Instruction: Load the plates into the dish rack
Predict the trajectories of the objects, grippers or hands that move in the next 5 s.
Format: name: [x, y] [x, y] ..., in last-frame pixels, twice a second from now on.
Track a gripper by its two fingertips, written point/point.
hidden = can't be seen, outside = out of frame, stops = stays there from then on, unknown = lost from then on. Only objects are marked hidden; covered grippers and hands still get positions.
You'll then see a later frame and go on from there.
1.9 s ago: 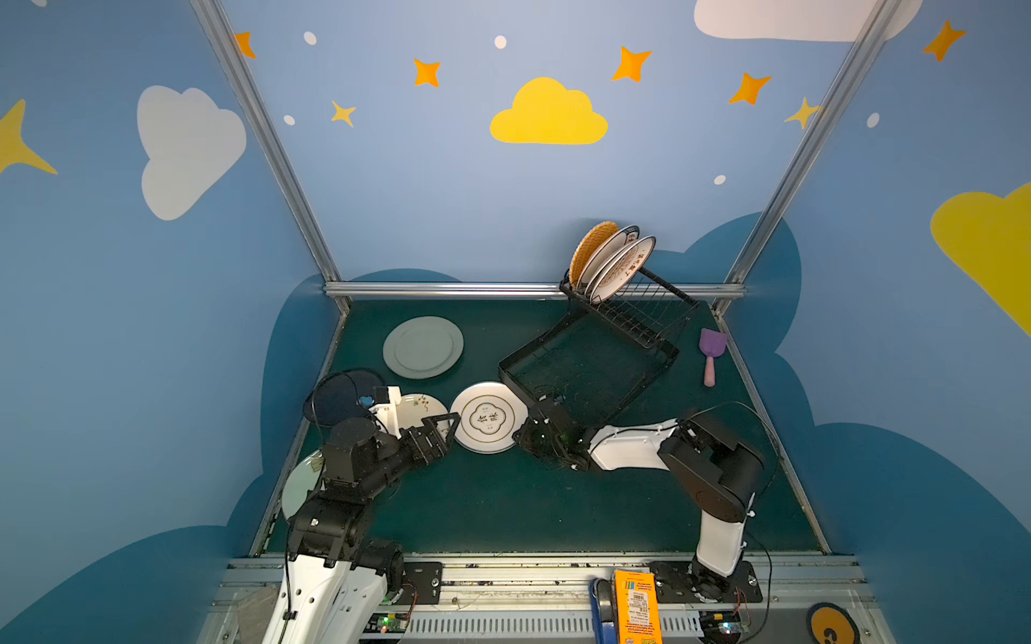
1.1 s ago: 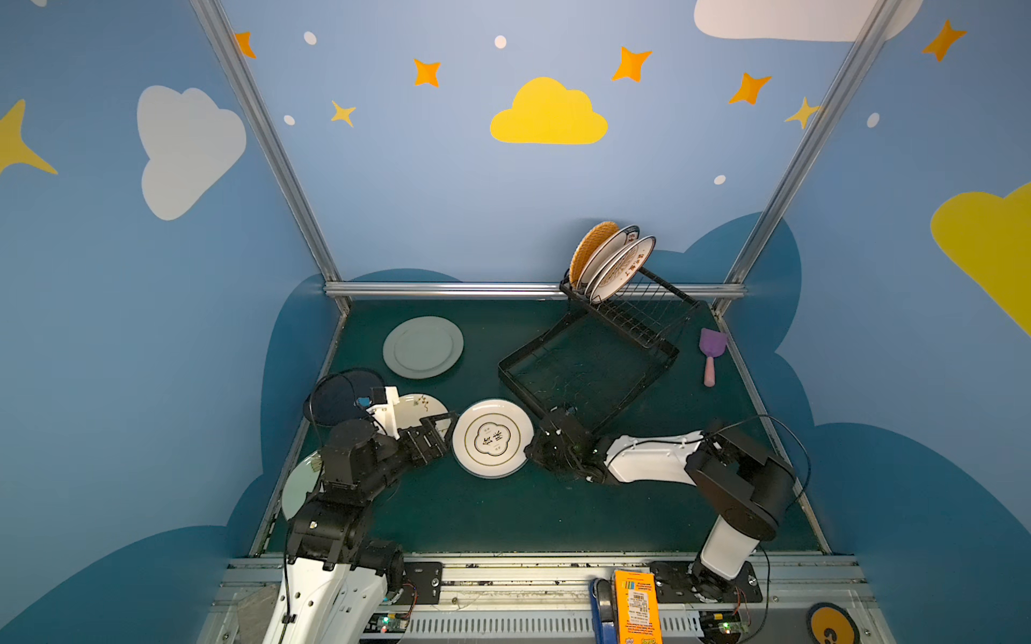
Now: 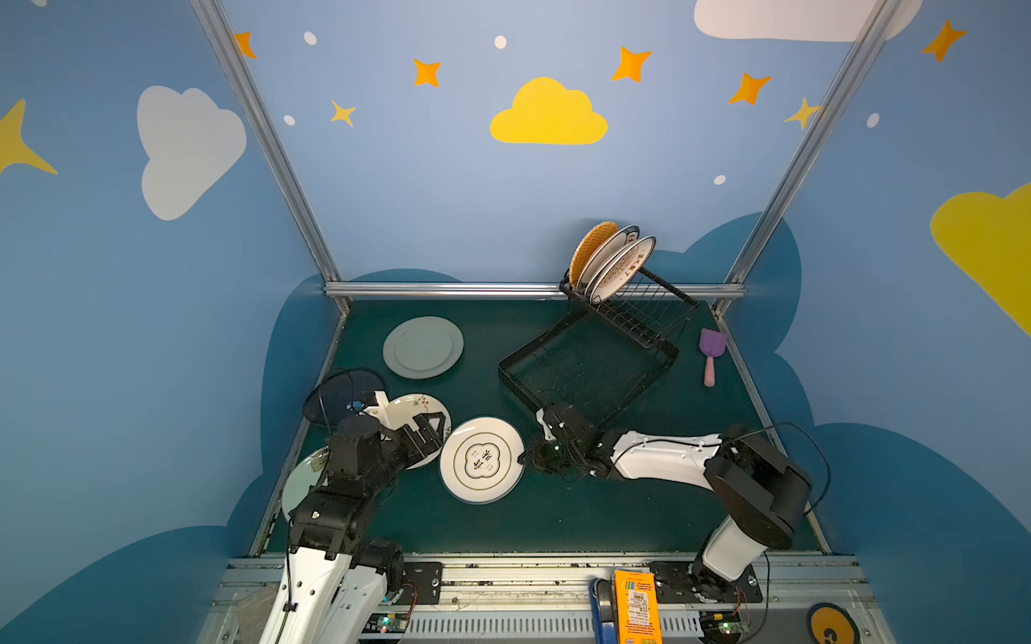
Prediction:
white plate with black emblem: [482, 459] [485, 454] [494, 419] [509, 404] [516, 401] [517, 400] [517, 395] [498, 367] [554, 304] [632, 267] [648, 262]
left gripper: [443, 412]/[441, 438] [435, 406]/[437, 431] [444, 404]/[445, 427] [469, 394]/[463, 410] [483, 393]/[477, 404] [486, 395]/[483, 402] [487, 396]/[485, 401] [466, 373]/[464, 379] [521, 305]/[521, 314] [618, 283]/[621, 289] [650, 278]/[654, 283]
right gripper: [517, 457]/[519, 462] [520, 449]/[522, 456] [532, 420]/[534, 426] [548, 410]/[549, 416] [555, 408]/[556, 414] [556, 406]/[557, 412] [556, 399]/[560, 411] [592, 389]/[599, 408] [611, 406]/[627, 428] [613, 411]/[630, 436] [606, 414]/[623, 439]

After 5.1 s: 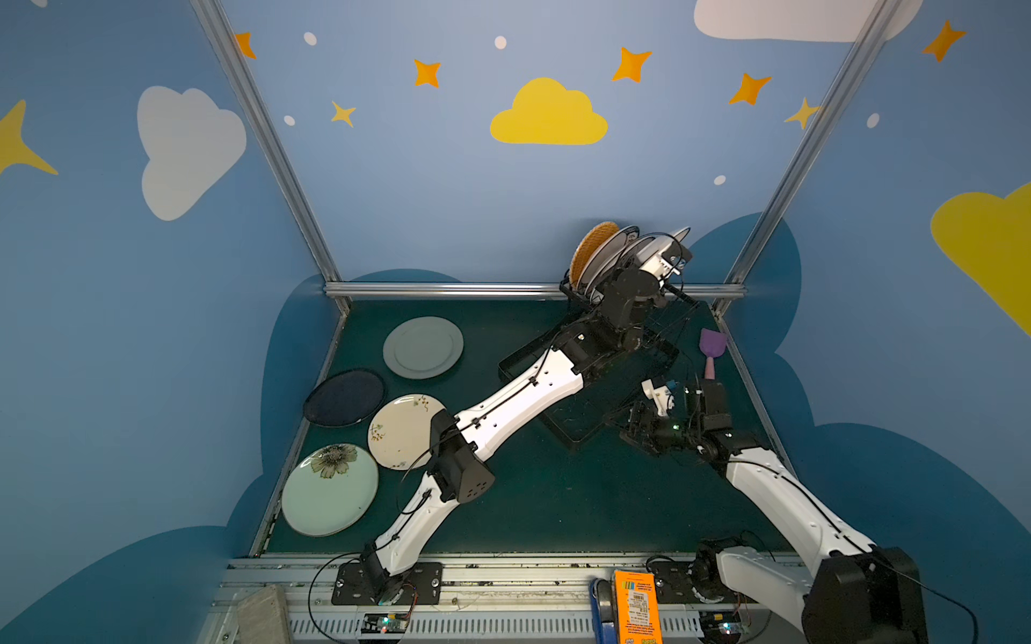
white plate with black emblem: [648, 262] [635, 266] [633, 267] stops
left gripper: [652, 277]/[657, 282] [641, 277]/[646, 282] [640, 279]/[644, 283] [636, 282]/[641, 287] [635, 283]/[640, 288] [635, 283]/[640, 288] [635, 283]/[640, 288] [630, 282]/[644, 293] [635, 277]/[654, 291] [601, 287]/[613, 307] [531, 328]/[528, 356]
right gripper: [604, 415]/[622, 440] [603, 417]/[620, 441] [603, 419]/[619, 441] [604, 422]/[620, 444] [604, 422]/[620, 444] [606, 422]/[620, 444] [606, 422]/[620, 444] [606, 422]/[620, 446] [609, 424]/[623, 447] [617, 422]/[633, 445] [626, 414]/[643, 438]

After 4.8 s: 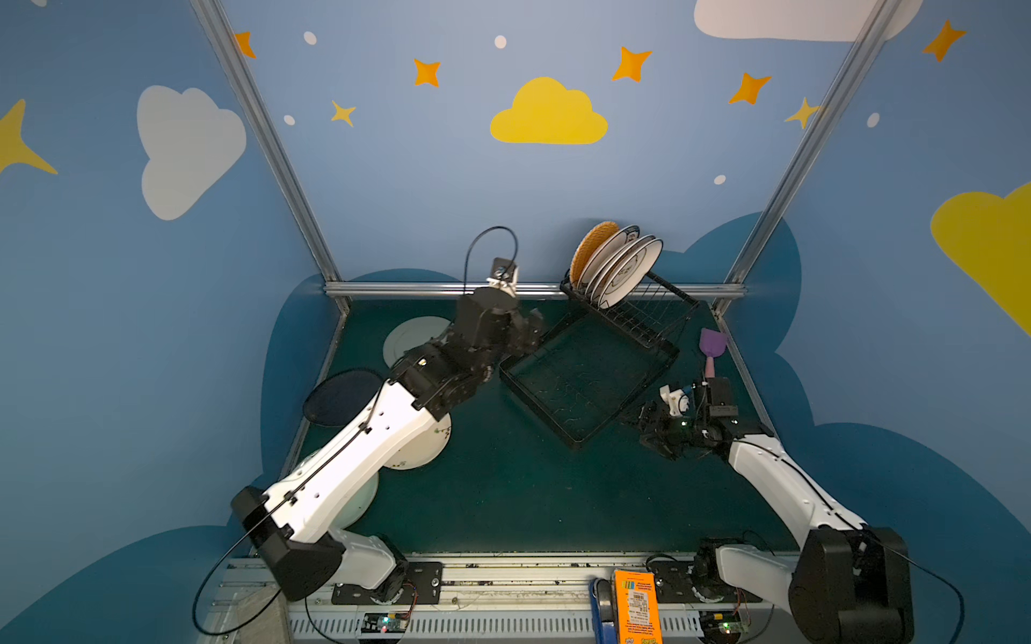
white plate with black emblem: [628, 272] [628, 272] [628, 272] [628, 272] [628, 272] [627, 272] [601, 272] [567, 272] [562, 271] stops
black wire dish rack: [598, 349] [598, 349] [598, 349] [598, 349] [598, 350] [599, 351] [581, 353] [559, 352] stops
orange plate: [594, 254] [594, 254] [594, 254] [594, 254] [592, 255] [590, 256] [562, 261] [523, 269] [516, 270] [509, 272] [507, 272]
white dark-rimmed plate: [607, 261] [607, 261] [607, 261] [607, 261] [606, 261] [604, 261] [576, 263] [538, 267] [532, 268] stops
small white plate: [612, 269] [612, 269] [612, 269] [612, 269] [611, 269] [609, 269] [583, 271] [547, 274] [542, 274] stops
white plate with patterned border: [622, 269] [622, 269] [622, 269] [622, 269] [620, 269] [619, 269] [593, 270] [559, 270] [554, 270] stops
left gripper: [538, 312]/[538, 340] [523, 349]/[516, 376] [533, 340]/[522, 362] [531, 343]/[523, 358] [529, 350]/[522, 364] [527, 356]/[521, 371] [515, 372]/[510, 387] [503, 398]/[498, 411] [510, 401]/[503, 415] [517, 404]/[508, 419] [514, 394]/[503, 418]
right gripper: [623, 417]/[641, 441] [628, 409]/[644, 433] [622, 402]/[638, 426] [618, 398]/[634, 420] [613, 397]/[629, 417] [608, 396]/[624, 414] [597, 394]/[613, 407] [585, 384]/[601, 394] [589, 377]/[605, 388] [592, 370]/[608, 383] [603, 360]/[617, 378]

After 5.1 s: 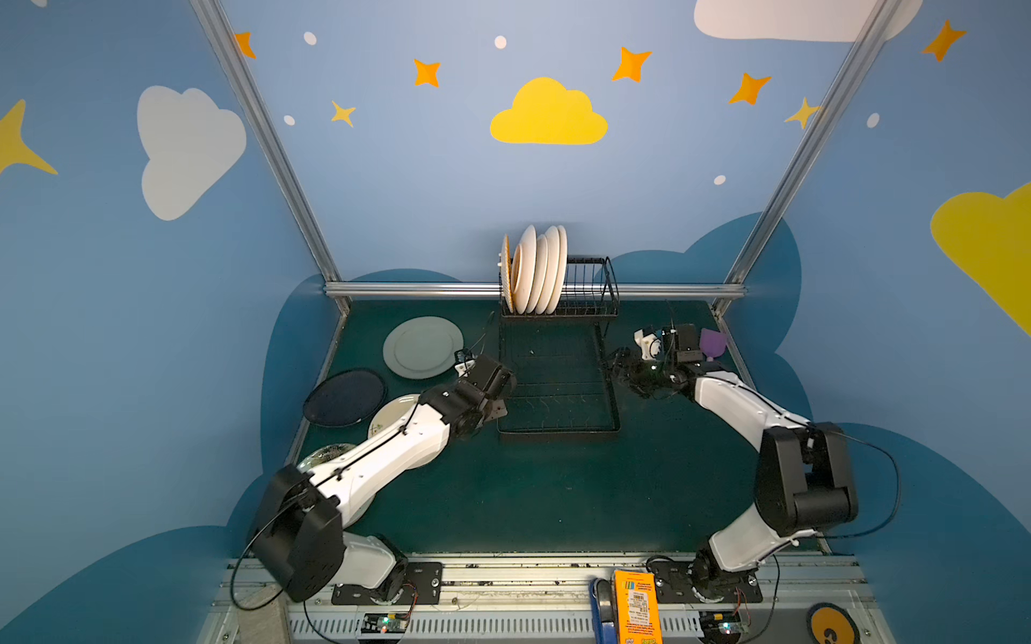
plain grey-green plate: [424, 348] [424, 348] [424, 348] [424, 348] [424, 348] [424, 347] [425, 345] [426, 345] [423, 339] [416, 343] [429, 386]
left gripper: [512, 391]/[501, 417] [417, 369]/[414, 391] [411, 353]/[395, 378] [411, 355]/[395, 377] [411, 356]/[397, 376] [411, 356]/[399, 372] [409, 356]/[402, 367] [409, 358]/[404, 366] [405, 355]/[400, 362] [397, 364]/[393, 371] [405, 407]/[402, 414]
right gripper: [606, 357]/[619, 377] [609, 364]/[623, 383] [595, 379]/[610, 397] [591, 384]/[605, 402] [588, 388]/[604, 406] [588, 390]/[604, 408] [589, 391]/[604, 409] [590, 393]/[606, 410] [593, 394]/[609, 410] [584, 396]/[597, 415] [555, 411]/[562, 442]

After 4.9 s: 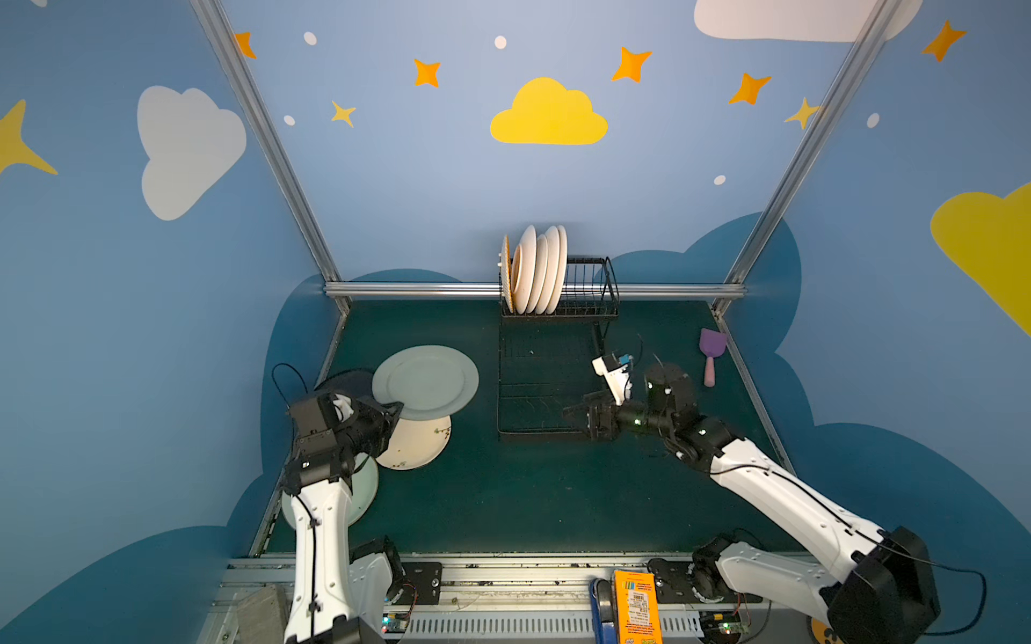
plain grey-green plate: [425, 383] [442, 396] [448, 401] [440, 396] [438, 398] [441, 387] [448, 362] [459, 327] [519, 266] [576, 262] [619, 259]
left gripper: [403, 404]/[400, 411] [416, 419]/[411, 425] [420, 422]/[416, 428] [417, 420]/[412, 427] [417, 419]/[411, 433] [413, 378]/[403, 409] [404, 340]/[388, 383] [427, 378]/[414, 422] [443, 388]/[424, 433] [459, 389]/[438, 429] [472, 390]/[449, 425]
right gripper: [565, 409]/[577, 435] [512, 419]/[505, 469] [462, 407]/[461, 456] [451, 398]/[449, 436] [451, 411]/[449, 423] [452, 398]/[449, 409] [451, 375]/[446, 385] [469, 336]/[461, 345] [517, 290]/[525, 287] [571, 274]/[578, 275] [611, 260]/[617, 265]

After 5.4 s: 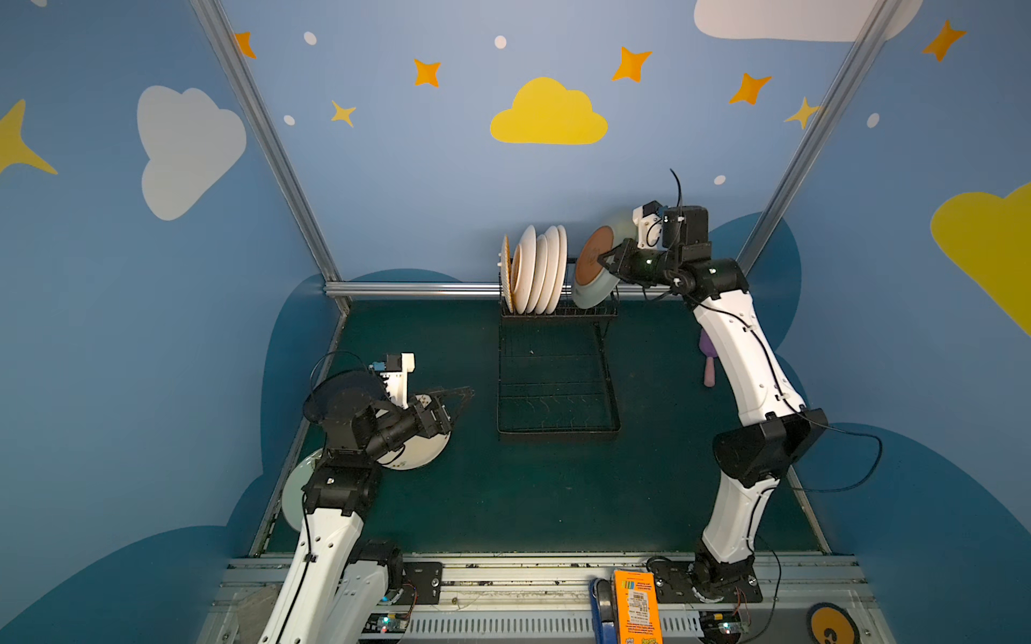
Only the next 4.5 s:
plain grey-green plate: [606, 259] [603, 240] [591, 258] [583, 259] [578, 263] [574, 267] [571, 268] [568, 269] stops
right gripper: [599, 258]/[606, 262] [594, 241]/[601, 246] [582, 254]/[588, 259] [574, 258]/[580, 262] [570, 262]/[577, 266] [567, 267]/[574, 269] [564, 270]/[571, 271] [560, 273]/[568, 273] [554, 276]/[565, 276] [551, 277]/[565, 277]

